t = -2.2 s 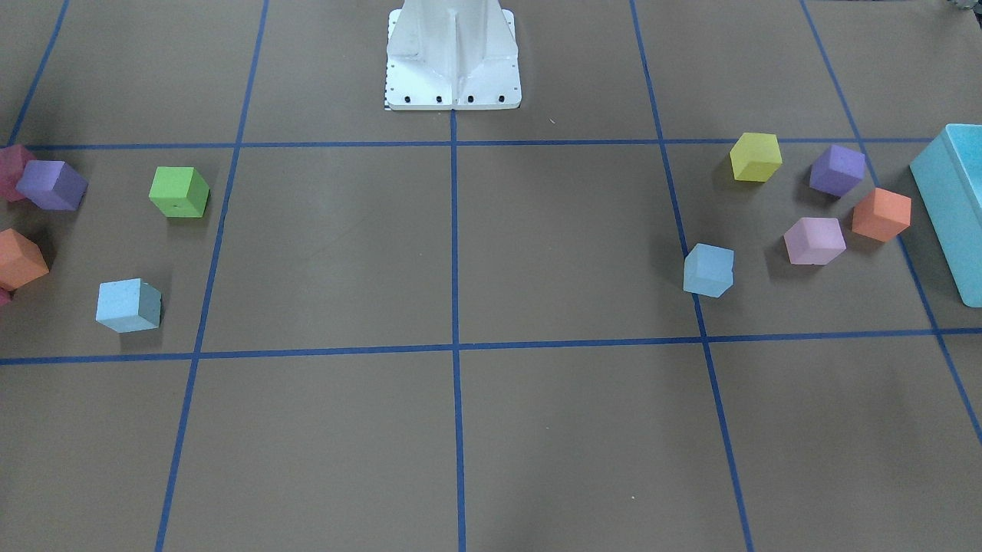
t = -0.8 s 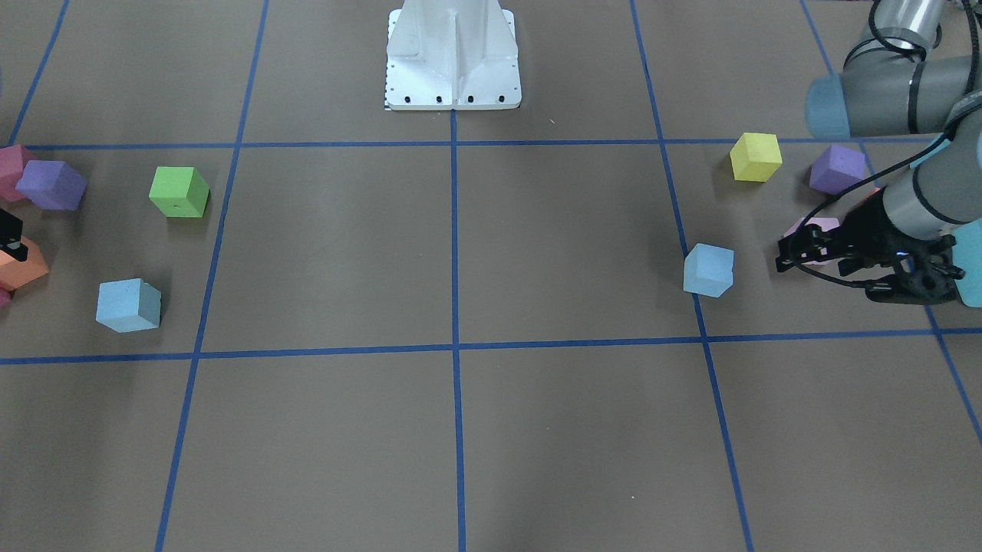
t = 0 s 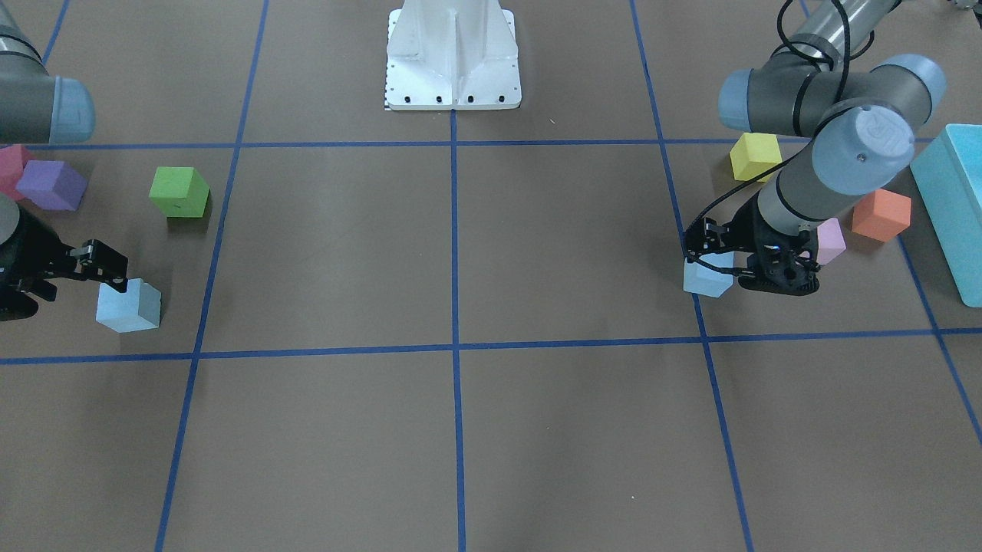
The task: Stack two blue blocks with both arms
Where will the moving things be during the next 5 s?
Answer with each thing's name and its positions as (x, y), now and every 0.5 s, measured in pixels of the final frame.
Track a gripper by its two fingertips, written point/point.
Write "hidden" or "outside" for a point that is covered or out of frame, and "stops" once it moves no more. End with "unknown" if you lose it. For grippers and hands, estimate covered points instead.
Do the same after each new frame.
robot's right gripper: (123, 287)/(57, 295) (126, 305)/(60, 310) (132, 308)/(68, 312) (139, 314)/(77, 317) (159, 313)/(98, 316) (159, 309)/(99, 314) (151, 303)/(91, 311) (140, 301)/(79, 309) (142, 303)/(83, 310) (147, 304)/(93, 311) (150, 304)/(100, 311)

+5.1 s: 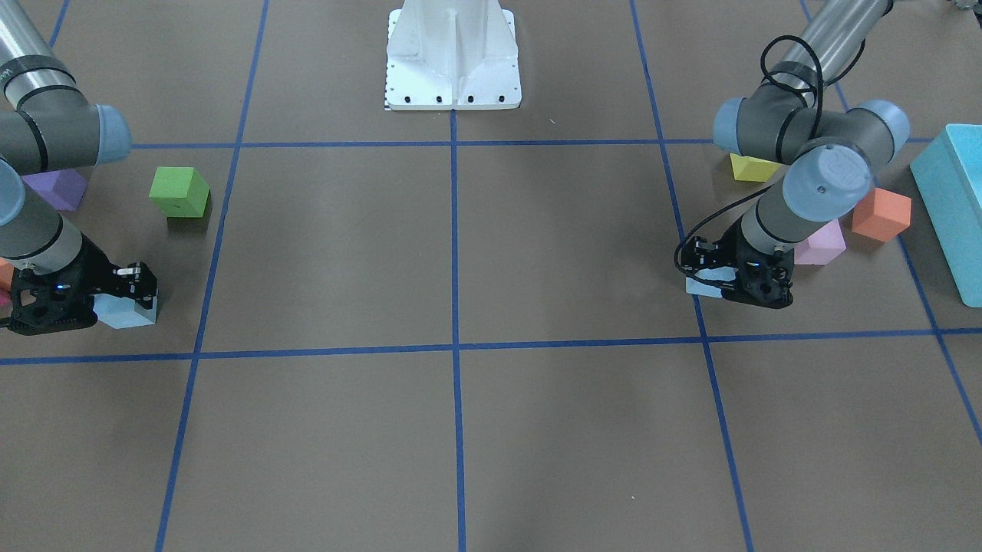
light blue block: (127, 302) (143, 303) (201, 297) (278, 287) (387, 270) (425, 273) (447, 274) stops
light blue block: (709, 270) (709, 270) (692, 272) (673, 273) (659, 273) (655, 273) (652, 273) (652, 273) (622, 276) (570, 274) (511, 266)
robot's left gripper: (735, 280)/(688, 270) (723, 279)/(693, 273) (710, 277)/(681, 273) (685, 278)/(655, 277) (670, 275)/(640, 277) (664, 274)/(634, 276) (664, 274)/(634, 277) (664, 274)/(633, 277) (651, 275)/(620, 278) (581, 274)/(549, 277) (525, 265)/(493, 265)
robot's right gripper: (150, 305)/(102, 311) (163, 308)/(125, 314) (191, 308)/(154, 314) (294, 290)/(258, 293) (407, 274)/(372, 274) (451, 276)/(417, 275) (469, 281)/(436, 280) (473, 279)/(437, 279) (480, 282)/(425, 283) (449, 304)/(389, 307) (409, 322)/(347, 327)

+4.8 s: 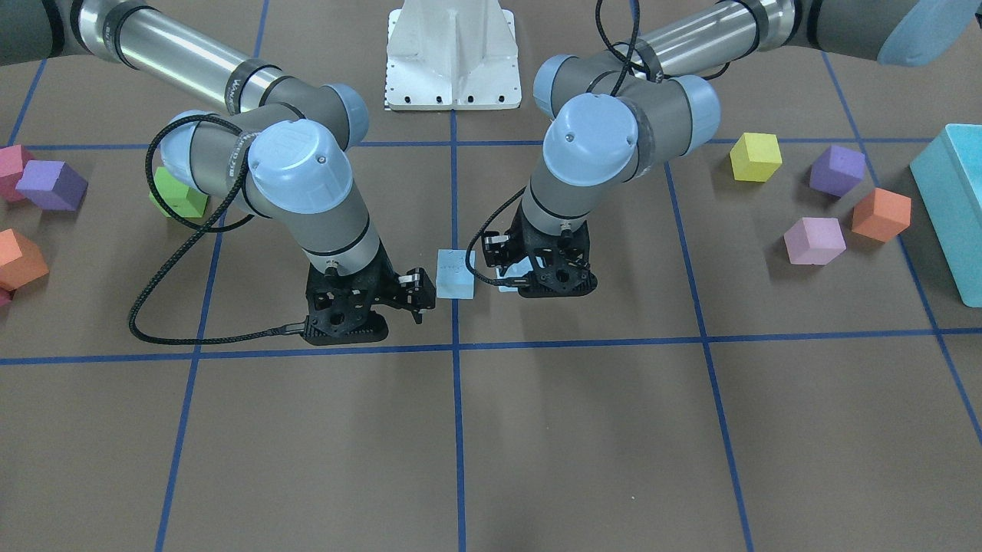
light blue block: (519, 268) (493, 259) (468, 250) (456, 246) stops
robot's left gripper: (538, 267)/(506, 268) (504, 259)/(472, 258) (487, 251)/(455, 250) (476, 249)/(444, 247) (473, 251)/(441, 250) (477, 255)/(444, 254) (477, 257)/(443, 255) (489, 256)/(433, 254) (527, 257)/(467, 255) (654, 258)/(589, 250) (871, 262)/(797, 246)
robot's right gripper: (417, 318)/(356, 323) (398, 326)/(337, 331) (389, 330)/(329, 337) (382, 331)/(322, 339) (379, 332)/(319, 339) (378, 331)/(318, 338) (376, 333)/(316, 340) (375, 334)/(315, 340) (352, 330)/(290, 339) (253, 304)/(190, 317) (93, 288)/(24, 297)

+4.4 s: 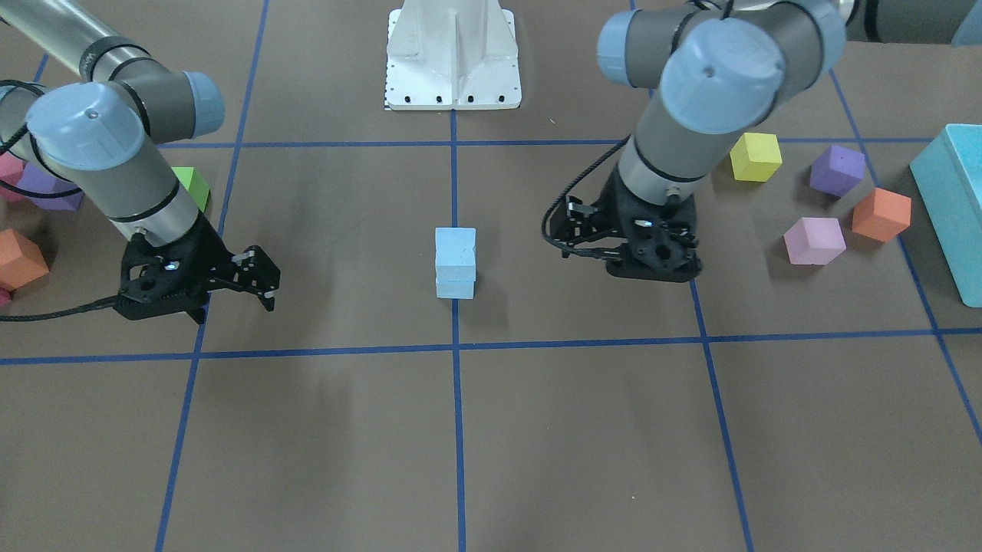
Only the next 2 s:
robot's left gripper: (631, 257)/(567, 250) (838, 263)/(766, 248) outside/(965, 228) outside outside
robot's right gripper: (270, 307)/(207, 319) (120, 291)/(52, 300) outside outside outside

